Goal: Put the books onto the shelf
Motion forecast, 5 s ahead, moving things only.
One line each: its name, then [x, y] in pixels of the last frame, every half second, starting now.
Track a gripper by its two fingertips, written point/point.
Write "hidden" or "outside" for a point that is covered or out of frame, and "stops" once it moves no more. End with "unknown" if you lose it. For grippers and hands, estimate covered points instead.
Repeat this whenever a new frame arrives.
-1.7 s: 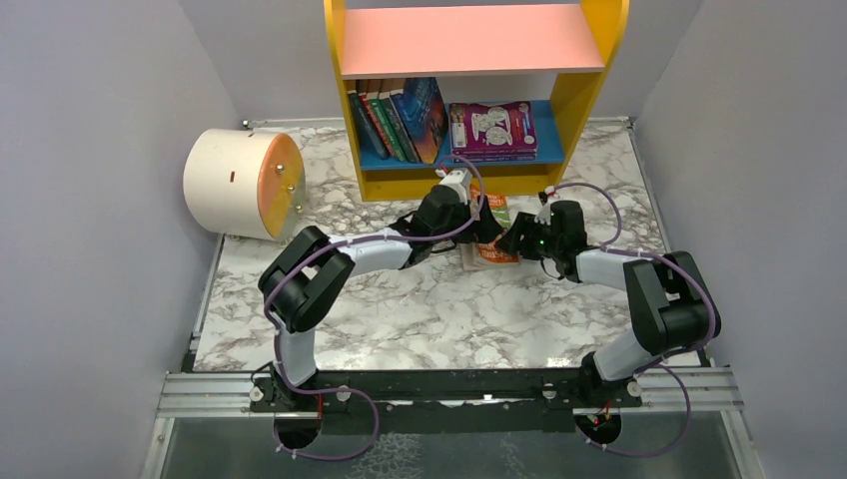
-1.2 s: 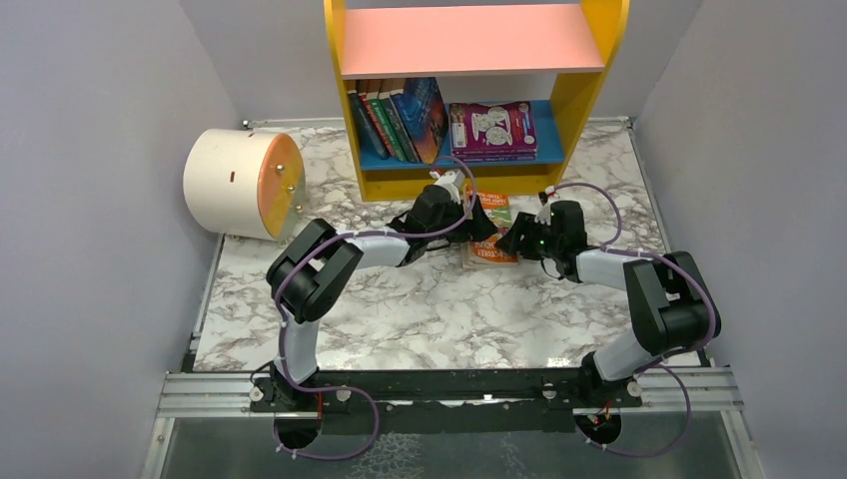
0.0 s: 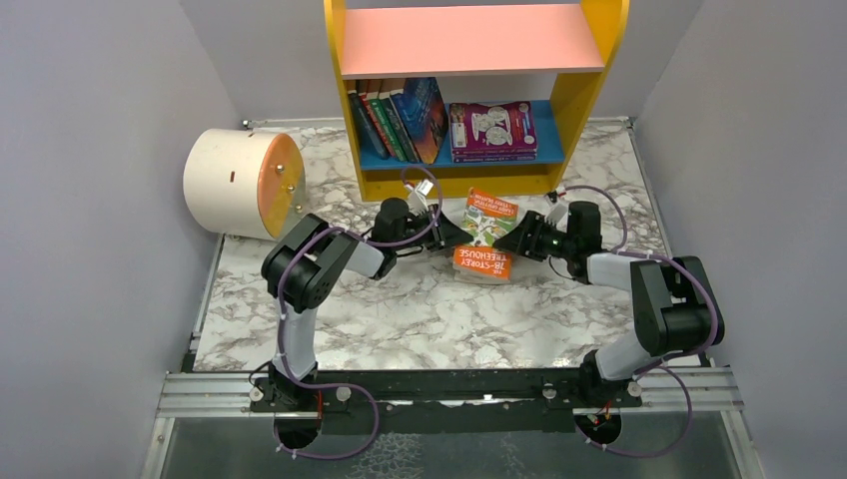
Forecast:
orange paperback book: [486, 236] [485, 242] [484, 250] [484, 257] [490, 242] [501, 200] [515, 159] [523, 126] [512, 109] [504, 103] [497, 102]
robot's left gripper: [472, 238]/[473, 237] [473, 241]/[474, 241] [468, 249]/[469, 249] [470, 254]/[471, 253] [451, 227]/[464, 227] [394, 197]/[416, 196] [389, 198]/[411, 195] [391, 189]/[413, 186] [396, 168]/[418, 166] [399, 174]/[421, 173] [399, 174]/[421, 174]
robot's right gripper: [496, 243]/[509, 247] [497, 242]/[506, 246] [505, 238]/[512, 242] [506, 244]/[507, 246] [509, 241]/[510, 242] [528, 195]/[528, 197] [544, 159]/[542, 162] [560, 128]/[557, 132] [537, 113]/[536, 118] [528, 98]/[527, 103] [519, 103]/[520, 108]

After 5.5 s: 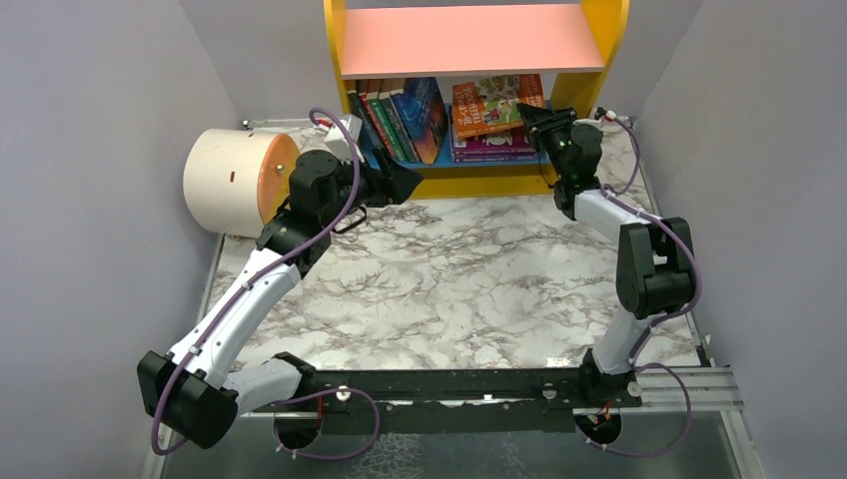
robot's left gripper: [400, 176]/[421, 175] [400, 181]/[421, 181] [400, 182]/[422, 181] [400, 184]/[422, 183] [401, 184]/[422, 182] [402, 182]/[423, 180] [439, 163]/[461, 163] [461, 143]/[486, 146] [458, 129]/[487, 133] [452, 122]/[492, 129] [450, 109]/[489, 116]
robot's right gripper: [519, 106]/[519, 111] [521, 108]/[522, 114] [521, 110]/[522, 116] [518, 115]/[523, 127] [505, 119]/[515, 140] [506, 131]/[518, 154] [523, 144]/[544, 161] [533, 135]/[566, 149] [525, 136]/[557, 149] [521, 137]/[552, 151] [516, 134]/[545, 151]

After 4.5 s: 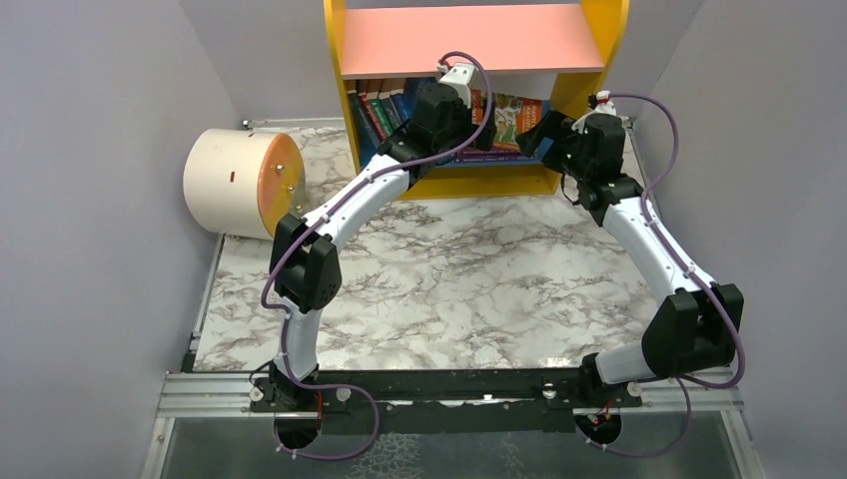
robot's left gripper: [453, 121]/[492, 128] [450, 109]/[490, 116] [452, 105]/[491, 111] [453, 105]/[492, 110] [447, 120]/[485, 125] [438, 156]/[476, 160] [441, 160]/[479, 164] [451, 153]/[492, 159] [453, 120]/[495, 126] stops

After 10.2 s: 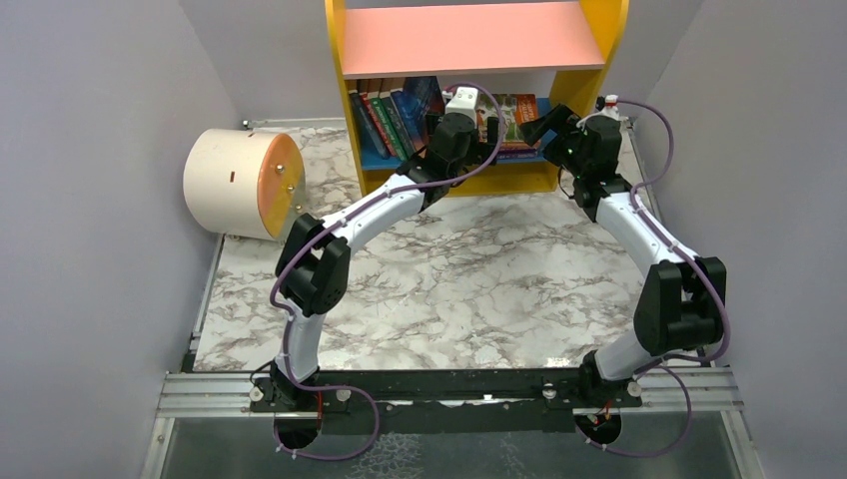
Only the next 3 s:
robot's left gripper: [451, 137]/[492, 141] [451, 137]/[492, 141] [451, 137]/[492, 141] [451, 137]/[492, 141] [451, 138]/[492, 142] [450, 140]/[491, 143] [431, 142]/[474, 145]
robot's right gripper: [523, 125]/[549, 143] [522, 127]/[547, 144] [516, 120]/[541, 137] [514, 119]/[537, 135] [512, 115]/[536, 131] [516, 115]/[540, 132] [534, 128]/[563, 146]

